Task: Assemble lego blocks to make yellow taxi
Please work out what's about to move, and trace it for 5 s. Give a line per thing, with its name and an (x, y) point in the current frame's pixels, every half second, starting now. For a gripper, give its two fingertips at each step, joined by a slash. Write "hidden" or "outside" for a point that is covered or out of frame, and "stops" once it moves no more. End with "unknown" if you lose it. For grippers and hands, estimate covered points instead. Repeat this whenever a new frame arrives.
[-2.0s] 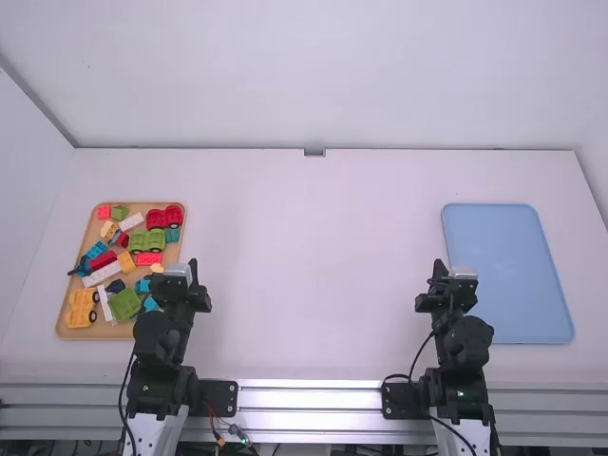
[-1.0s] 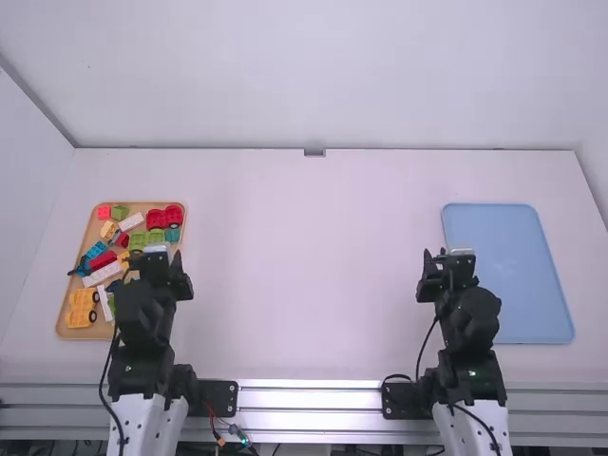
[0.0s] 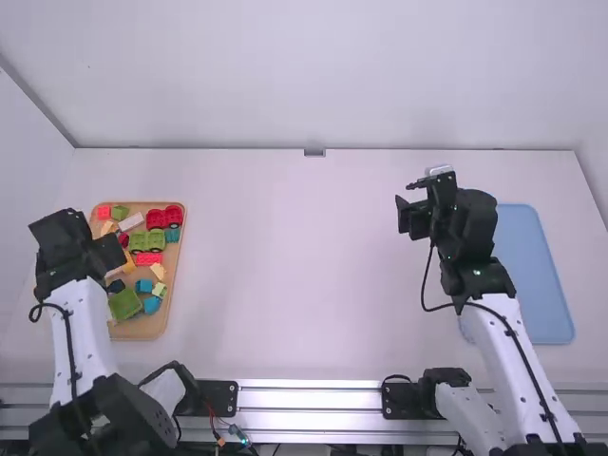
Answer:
long white brick: (106, 305) (106, 305) (106, 305) (107, 307) (108, 309) (108, 312) (109, 313) (109, 315) (111, 316) stops
dark blue block: (116, 287) (116, 287) (116, 287) (114, 288) (112, 290) (110, 292) (110, 294) (110, 296) (109, 298) (113, 298) (120, 298)
robot's left gripper: (69, 263)/(109, 248) (43, 284)/(90, 268) (57, 292)/(97, 284) (58, 292)/(96, 286) (55, 292)/(96, 282) (62, 299)/(103, 291) (67, 295)/(100, 290) (70, 299)/(99, 291) (72, 304)/(103, 294) (68, 307)/(103, 294) (77, 304)/(113, 285)
robot's right gripper: (396, 197)/(434, 187) (386, 185)/(428, 167) (376, 189)/(414, 164) (380, 189)/(418, 164) (380, 189)/(418, 164) (380, 189)/(418, 164) (379, 188)/(418, 163) (379, 188)/(418, 163) (379, 188)/(418, 163) (379, 188)/(417, 163) (372, 190)/(409, 164)

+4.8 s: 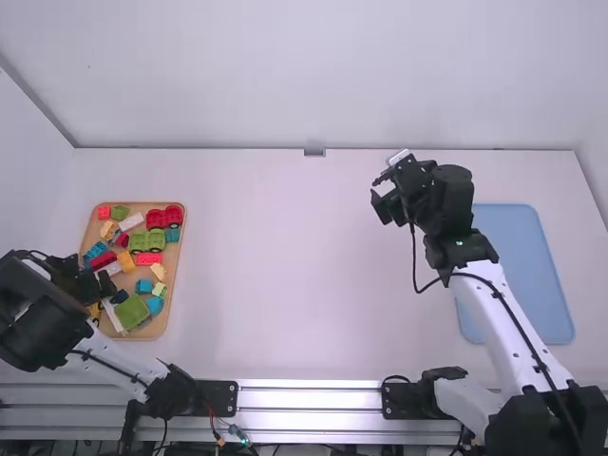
robot's left gripper: (80, 305)/(116, 289) (66, 310)/(103, 293) (69, 316)/(109, 306) (76, 304)/(106, 299) (73, 309)/(106, 301) (80, 310)/(104, 304) (89, 298)/(114, 294) (87, 301)/(115, 289) (84, 298)/(118, 292) (84, 295)/(117, 292) (89, 298)/(116, 295)

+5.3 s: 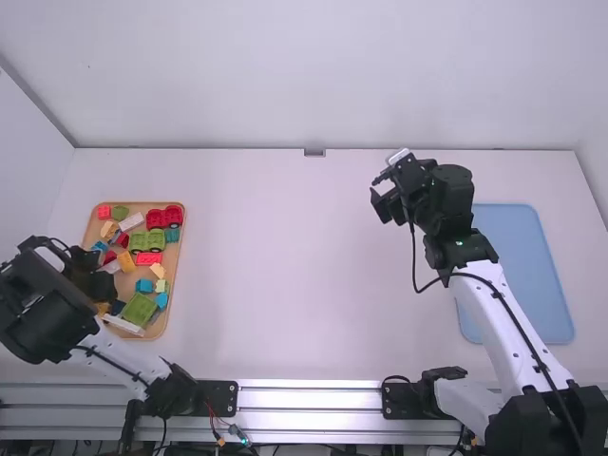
yellow wheeled car base: (94, 309) (91, 293) (173, 268) (273, 246) (305, 279) (303, 287) stops
robot's left gripper: (92, 299)/(115, 296) (82, 290)/(106, 281) (154, 222)/(175, 224) (285, 230)/(292, 249) (315, 273)/(318, 294) (314, 276)/(318, 297) (319, 258)/(327, 293) (258, 215)/(286, 239) (165, 233)/(204, 226) (145, 277)/(174, 258) (150, 281)/(171, 265)

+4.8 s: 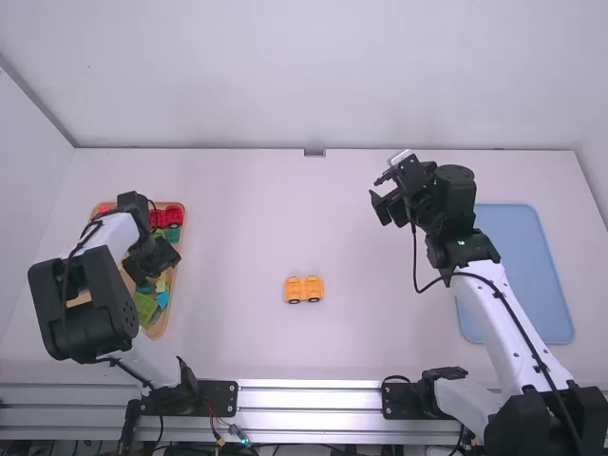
small pale yellow block: (158, 271) hidden hidden hidden hidden hidden hidden hidden hidden hidden (230, 193)
robot's left gripper: (150, 283)/(172, 267) (147, 285)/(166, 269) (148, 286)/(164, 270) (151, 285)/(164, 271) (155, 287)/(166, 274) (155, 281)/(163, 273) (153, 279)/(162, 268) (153, 281)/(163, 267) (155, 276)/(159, 270) (147, 235)/(153, 230) (233, 196)/(240, 198)
robot's right gripper: (371, 191)/(408, 165) (371, 191)/(408, 166) (367, 191)/(404, 166) (358, 195)/(393, 167) (358, 196)/(393, 167) (358, 198)/(393, 170) (358, 199)/(393, 171) (358, 199)/(393, 171) (358, 200)/(393, 172) (341, 191)/(376, 165) (309, 191)/(328, 171)

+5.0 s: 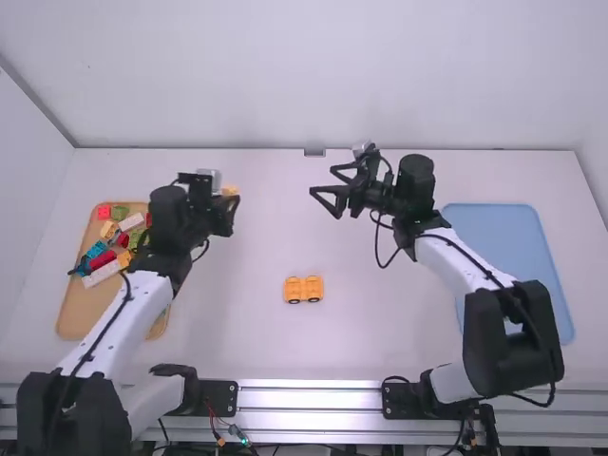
small pale yellow block: (230, 193) (284, 204) (289, 208) (293, 211) (295, 214) (298, 216) (300, 220) (300, 225) (299, 227) (299, 225) (298, 217)
robot's left gripper: (233, 196)/(240, 198) (282, 207)/(289, 211) (287, 209)/(294, 213) (290, 216)/(296, 221) (291, 219)/(297, 225) (283, 211)/(311, 238) (281, 209)/(300, 235) (297, 216)/(302, 247) (299, 221)/(301, 242) (300, 227)/(300, 237) (301, 224)/(301, 234)
robot's right gripper: (309, 191)/(328, 171) (285, 207)/(297, 194) (280, 209)/(294, 200) (283, 215)/(296, 208) (283, 217)/(290, 213) (281, 215)/(288, 211) (295, 218)/(300, 211) (294, 228)/(295, 218) stops

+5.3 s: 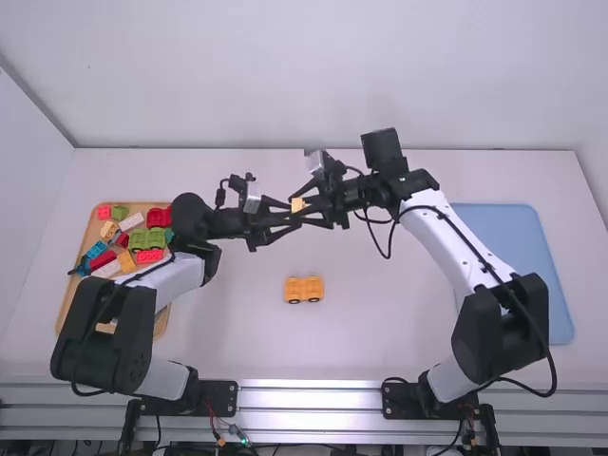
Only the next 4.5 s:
small pale yellow block: (298, 207) (303, 195) (311, 185) hidden hidden hidden hidden hidden hidden (351, 284)
robot's left gripper: (300, 211)/(300, 222) (297, 197)/(299, 207) (299, 201)/(303, 231) (266, 201)/(292, 215) (255, 194)/(279, 212) (267, 214)/(281, 247) (268, 220)/(277, 262) (275, 228)/(280, 271) (298, 243)/(297, 282) (299, 244)/(296, 284)
robot's right gripper: (292, 216)/(291, 201) (291, 201)/(290, 189) (305, 188)/(309, 179) (331, 222)/(339, 215) (346, 278)/(351, 269) (343, 293)/(345, 282) (345, 292)/(347, 281) (340, 298)/(347, 265) (351, 296)/(355, 266) (348, 298)/(352, 272)

